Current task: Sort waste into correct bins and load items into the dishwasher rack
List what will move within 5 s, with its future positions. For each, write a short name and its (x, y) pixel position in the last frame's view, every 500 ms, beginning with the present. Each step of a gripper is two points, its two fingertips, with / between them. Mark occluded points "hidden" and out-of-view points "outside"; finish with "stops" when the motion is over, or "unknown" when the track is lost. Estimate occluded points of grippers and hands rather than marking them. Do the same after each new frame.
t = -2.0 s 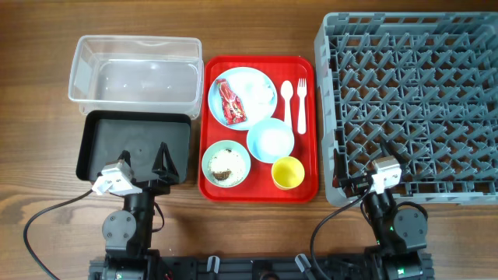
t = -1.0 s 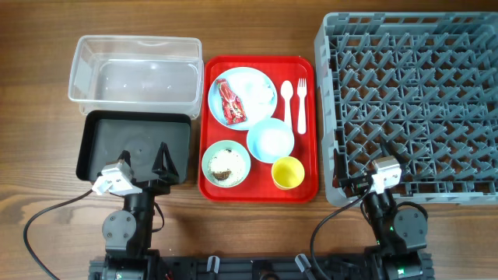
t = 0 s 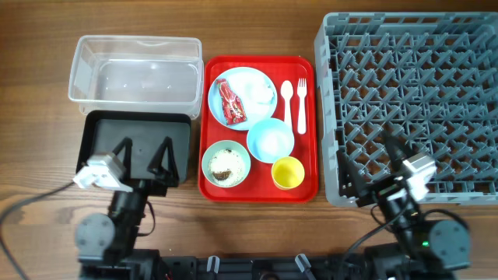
yellow cup: (288, 173) (288, 173) (288, 173) (288, 173) (288, 171) (277, 151) (261, 105) (270, 117) (270, 120) (370, 114) (366, 144)
robot's left gripper: (129, 138)/(167, 136) (157, 102)/(193, 94) (228, 138)/(261, 139) (260, 162)/(283, 168) (276, 170)/(277, 170) (266, 140)/(266, 140) (247, 109)/(247, 109) (260, 118)/(260, 117) (259, 117)/(261, 111) (240, 109)/(257, 100) (239, 110)/(256, 101)
robot's right gripper: (340, 149)/(382, 130) (320, 112)/(356, 95) (322, 116)/(357, 111) (333, 109)/(370, 111) (333, 111)/(370, 114) (330, 109)/(366, 111) (297, 112)/(313, 86) (275, 133)/(277, 109) (277, 134)/(282, 111) (368, 123)/(392, 127) (360, 140)/(383, 151)

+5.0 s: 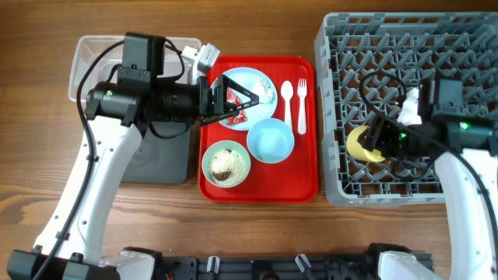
yellow cup: (366, 144) (356, 151) (352, 153) stops
green bowl: (226, 163) (226, 163) (226, 164) (228, 164) (229, 165) (222, 165) (206, 160) (184, 146) (165, 135) (163, 133) (169, 133)
white rice: (226, 166) (226, 166) (227, 167) (228, 167) (229, 168) (223, 168) (205, 167) (178, 162) (156, 158) (152, 160) (152, 158)
brown food scrap: (222, 175) (222, 175) hidden hidden hidden hidden hidden hidden hidden (125, 170) (124, 174)
robot's left gripper: (239, 110)/(256, 101) (239, 110)/(256, 101) (228, 141)/(259, 140) (242, 166)/(263, 170) (246, 174)/(251, 176) (248, 173)/(248, 173) (221, 147)/(221, 147) (173, 125)/(173, 125) (160, 125)/(160, 125) (159, 124)/(159, 124) (156, 119)/(156, 119)
robot's right gripper: (360, 140)/(383, 151) (353, 132)/(388, 148) (360, 91)/(395, 94) (356, 94)/(390, 100) stops

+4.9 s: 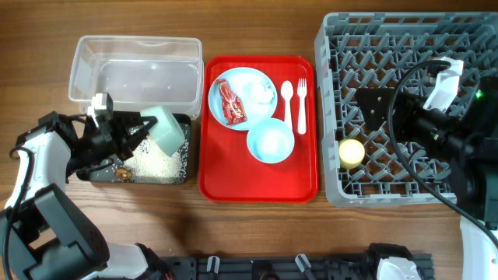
green bowl: (163, 130) (192, 144) (215, 157) (230, 170) (235, 175) stops
red wrapper: (231, 102) (231, 102) (231, 102) (231, 102) (231, 102) (231, 102) hidden hidden (173, 79) (171, 83) (168, 88)
robot's left gripper: (156, 120)/(156, 120) (168, 121)/(168, 121) (232, 155)/(232, 155) (241, 167)/(253, 168) (236, 103)/(271, 105) (230, 102)/(257, 101) (229, 108)/(247, 107) (238, 106)/(238, 106) (191, 64)/(192, 64) (211, 66)/(240, 62) (253, 90)/(274, 92)

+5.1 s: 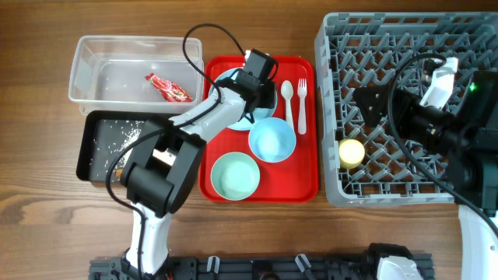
robot's left gripper: (255, 93)/(270, 95) (238, 77)/(239, 77) (151, 75)/(184, 65) (135, 72)/(176, 59) (114, 97)/(160, 80) (111, 103)/(158, 87) (111, 103)/(158, 87) (111, 103)/(158, 87) (91, 86)/(138, 72) (115, 135)/(155, 130) (129, 146)/(165, 141)
robot's right gripper: (355, 93)/(387, 101) (355, 93)/(387, 102) (354, 97)/(386, 107) (331, 114)/(358, 111) (276, 126)/(305, 126) (280, 129)/(300, 128) (271, 129)/(307, 126) (265, 114)/(299, 112) (262, 108)/(296, 105) stops

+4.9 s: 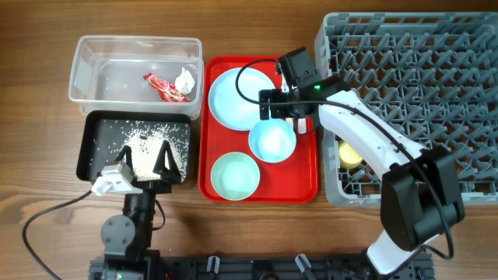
light blue bowl: (272, 140) (272, 140) (272, 140) (272, 140) (272, 140) (277, 137) (301, 121) (324, 105) (363, 95) (401, 85) (412, 83)
robot's right gripper: (262, 107)/(297, 105) (262, 107)/(297, 105) (252, 82)/(287, 80) (250, 123)/(282, 119) (257, 135)/(289, 124) (279, 136)/(293, 131) (289, 137)/(289, 137) (361, 104)/(361, 104) (448, 105)/(448, 105) (437, 83)/(437, 83) (424, 86)/(424, 86)

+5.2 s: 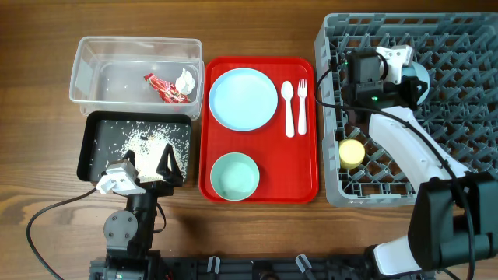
green bowl: (235, 176) (235, 176) (235, 176) (235, 176) (237, 173) (240, 167) (297, 127) (381, 78) (435, 86) (470, 91) (475, 96)
light blue bowl: (409, 84) (398, 84) (372, 92) hidden (368, 98) (368, 98) hidden hidden hidden (368, 98) (368, 98)
robot's right gripper: (423, 86)/(424, 86) (411, 89)/(412, 89) (375, 94)/(398, 87) (321, 85)/(351, 77) (241, 151)/(261, 144) (253, 166)/(258, 165) (289, 128)/(289, 128) (443, 95)/(444, 95) (496, 104)/outside (479, 92)/(479, 92) (482, 99)/(482, 99)

